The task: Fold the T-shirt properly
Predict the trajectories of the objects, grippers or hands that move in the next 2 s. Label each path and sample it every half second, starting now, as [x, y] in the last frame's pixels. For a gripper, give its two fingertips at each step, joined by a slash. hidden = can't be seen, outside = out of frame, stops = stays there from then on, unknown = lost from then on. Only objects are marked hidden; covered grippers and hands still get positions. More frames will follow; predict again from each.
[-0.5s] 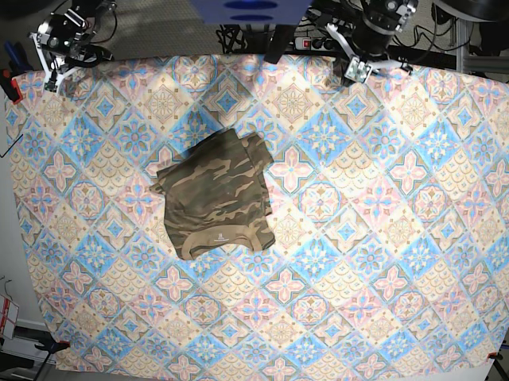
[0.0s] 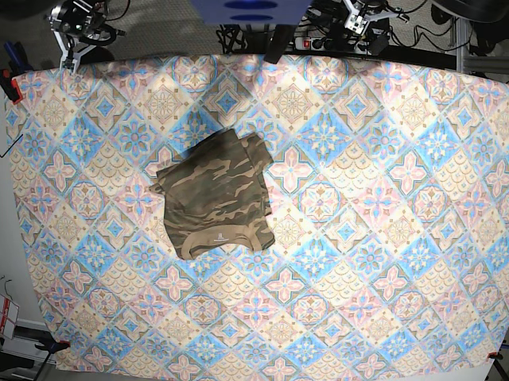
robot's left gripper: [351, 20]/[350, 19] [360, 23]/[359, 22] [358, 24]/[358, 24] [367, 50]/[366, 50] [374, 59]/[374, 59]
robot's right gripper: [94, 22]/[92, 22] [132, 20]/[130, 19] [155, 29]/[154, 28] [155, 20]/[154, 20] [149, 26]/[147, 25]

